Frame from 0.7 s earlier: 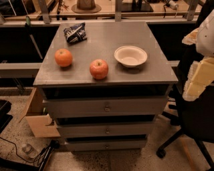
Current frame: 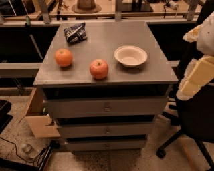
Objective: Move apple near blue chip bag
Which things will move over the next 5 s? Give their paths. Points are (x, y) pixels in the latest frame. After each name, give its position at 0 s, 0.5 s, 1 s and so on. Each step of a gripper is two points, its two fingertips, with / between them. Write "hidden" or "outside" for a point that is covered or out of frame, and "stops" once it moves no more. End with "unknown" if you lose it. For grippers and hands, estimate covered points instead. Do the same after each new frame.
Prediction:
robot gripper: (179, 97)/(184, 38) (163, 114)/(176, 55) (147, 131)/(169, 71) (129, 125)/(154, 73) (123, 119)/(149, 69) (113, 113)/(140, 67) (95, 100)/(121, 61) (87, 95)/(112, 58) (80, 90)/(104, 55) (79, 86)/(102, 55) (81, 83)/(101, 57)

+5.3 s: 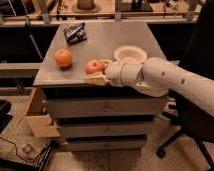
red apple: (95, 69) (94, 70) (91, 68) (87, 50) (83, 32) (89, 30) (96, 26) (103, 24) (106, 26) (105, 31) (101, 33)
robot gripper: (86, 79)/(96, 61) (85, 78)/(95, 62) (83, 77)/(93, 61) (78, 59)/(90, 43) (74, 41)/(87, 25) (81, 38)/(90, 24) (89, 33)/(96, 22) (95, 30)/(102, 19) (98, 31)/(105, 22) (97, 36)/(103, 27) (94, 38)/(100, 29)

